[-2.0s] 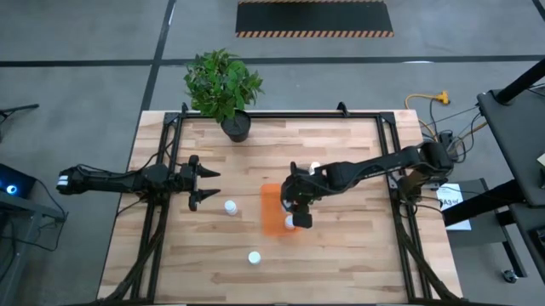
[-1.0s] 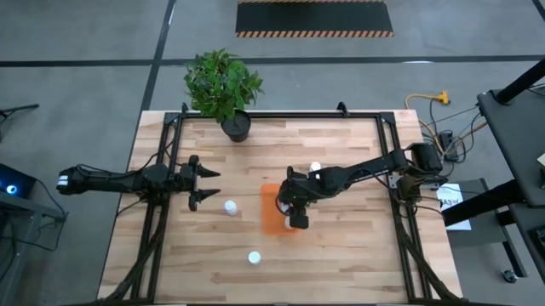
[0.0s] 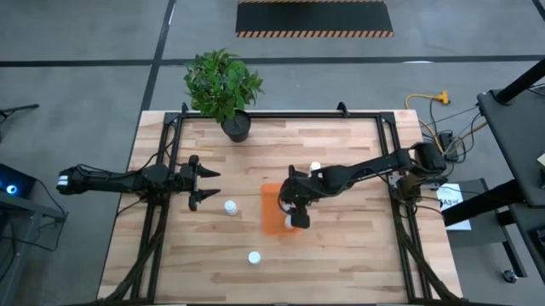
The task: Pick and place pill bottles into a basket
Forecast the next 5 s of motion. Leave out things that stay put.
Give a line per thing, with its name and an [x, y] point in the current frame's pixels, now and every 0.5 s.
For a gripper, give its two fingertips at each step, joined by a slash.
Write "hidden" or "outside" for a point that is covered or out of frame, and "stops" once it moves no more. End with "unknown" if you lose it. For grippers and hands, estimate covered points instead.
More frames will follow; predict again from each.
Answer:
robot's right gripper: [286, 211]/[287, 201] [290, 204]/[292, 194] [299, 196]/[303, 186] [309, 174]/[318, 169] [313, 169]/[321, 163] [319, 172]/[319, 163] [313, 181]/[311, 171] [313, 179]/[310, 169] [317, 181]/[313, 171] [315, 181]/[311, 172] [310, 184]/[304, 170]

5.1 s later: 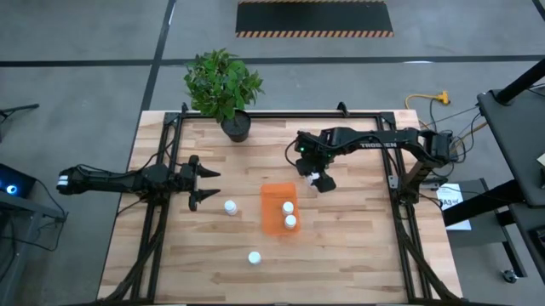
robot's right gripper: [311, 185]/[304, 170] [313, 183]/[307, 171] [317, 185]/[311, 174] [317, 183]/[312, 174] [313, 181]/[310, 175] [310, 178]/[308, 172] [307, 180]/[306, 173] [286, 181]/[286, 174] [283, 189]/[283, 182] [283, 199]/[281, 192] [278, 200]/[277, 192]

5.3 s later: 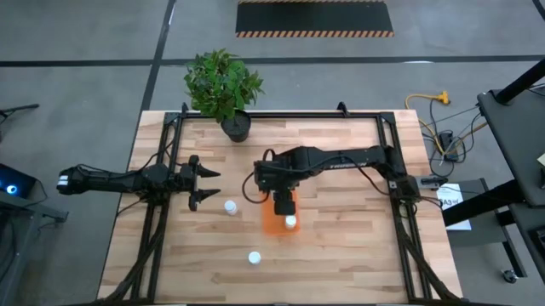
robot's right gripper: [277, 196]/[276, 188] [270, 191]/[269, 184] [269, 192]/[269, 185] [265, 193]/[265, 186] [269, 194]/[268, 187] [268, 195]/[267, 189] [267, 197]/[266, 189] [267, 198]/[265, 188] [268, 198]/[266, 185] [269, 185]/[272, 172] [283, 177]/[291, 167]

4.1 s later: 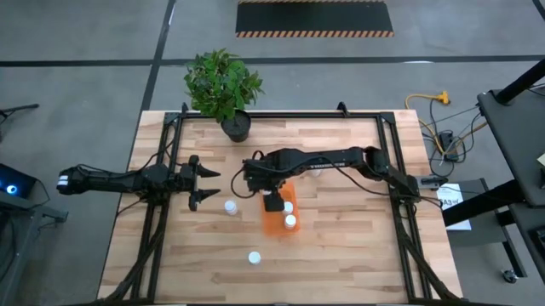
robot's right gripper: [267, 197]/[265, 184] [272, 182]/[276, 170] [284, 176]/[293, 167] [303, 173]/[314, 167] [313, 172]/[324, 165] [311, 169]/[322, 162] [309, 169]/[319, 162] [311, 170]/[320, 164] [313, 169]/[318, 165] [311, 170]/[315, 165] [310, 171]/[312, 165]

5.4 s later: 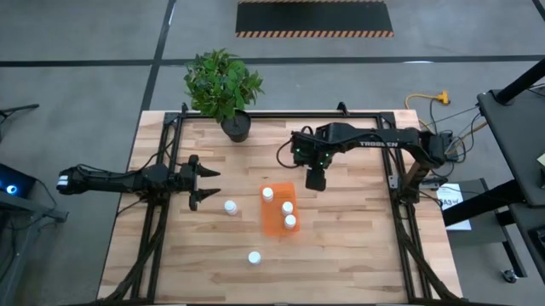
robot's right gripper: [311, 176]/[311, 169] [298, 180]/[298, 173] [285, 188]/[285, 181] [287, 193]/[287, 186] [286, 193]/[285, 186] [286, 193]/[285, 186] [286, 194]/[285, 186] [286, 194]/[285, 185] [280, 192]/[280, 182] [282, 192]/[281, 182] [271, 182]/[271, 171]

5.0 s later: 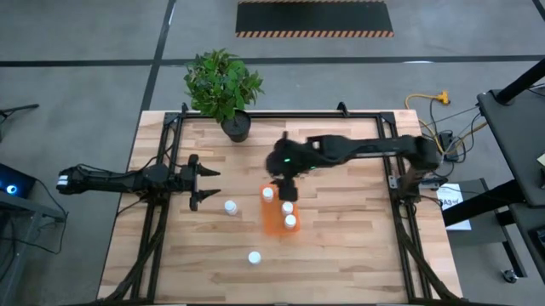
robot's left gripper: [220, 175]/[220, 189] [220, 174]/[220, 189] [220, 174]/[220, 189] [220, 174]/[220, 189] [220, 174]/[220, 189] [220, 175]/[220, 189] [220, 175]/[220, 189] [220, 175]/[220, 189] [220, 175]/[220, 189] [219, 171]/[216, 180] [207, 164]/[198, 174]
robot's right gripper: [271, 182]/[271, 171] [312, 176]/[312, 164] [332, 165]/[331, 152] [353, 160]/[352, 147] [387, 158]/[385, 145] [373, 165]/[372, 153] [354, 175]/[353, 164] [343, 184]/[342, 174] stops

